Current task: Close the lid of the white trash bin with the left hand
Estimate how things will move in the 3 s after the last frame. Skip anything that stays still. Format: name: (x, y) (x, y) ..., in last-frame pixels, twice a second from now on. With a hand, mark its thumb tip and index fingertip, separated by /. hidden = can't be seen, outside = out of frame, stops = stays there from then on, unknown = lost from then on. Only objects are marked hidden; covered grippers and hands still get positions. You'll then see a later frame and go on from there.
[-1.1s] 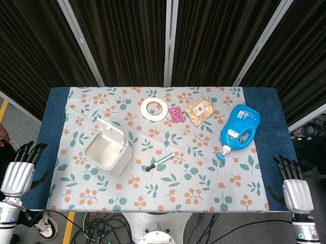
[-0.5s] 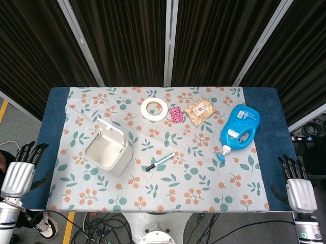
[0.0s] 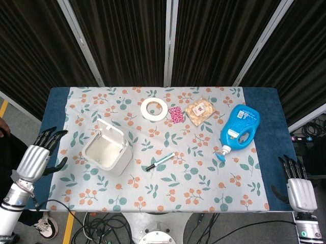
white trash bin lid: (111, 133) (111, 133) (111, 133) (108, 143) (107, 147) stops
left robot hand: (66, 158)/(68, 131) (94, 141)/(102, 115) (108, 145)/(121, 123) (99, 160)/(110, 137) (95, 168)/(105, 145) (95, 170)/(104, 147) (68, 166)/(73, 143)

